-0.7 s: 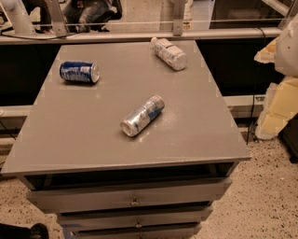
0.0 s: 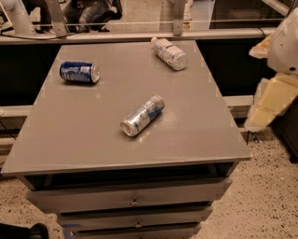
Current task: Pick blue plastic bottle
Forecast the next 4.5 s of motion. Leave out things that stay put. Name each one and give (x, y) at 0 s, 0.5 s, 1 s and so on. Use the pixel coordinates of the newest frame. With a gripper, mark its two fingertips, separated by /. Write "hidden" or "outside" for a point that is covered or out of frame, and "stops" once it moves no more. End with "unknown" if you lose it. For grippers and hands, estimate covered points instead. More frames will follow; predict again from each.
clear plastic bottle with blue and white label: (170, 54) (170, 54) (170, 54) (170, 54) (170, 54) (170, 54) (170, 54) (170, 54) (169, 52) (170, 47)
robot gripper: (251, 127)/(250, 53) (212, 103)/(226, 45) (192, 89)/(213, 41) (180, 80)/(205, 41) (169, 70)/(197, 40) (163, 65)/(190, 42) (159, 62)/(184, 44) (158, 60)/(180, 46) (163, 59)/(179, 48) (167, 55)/(180, 46)

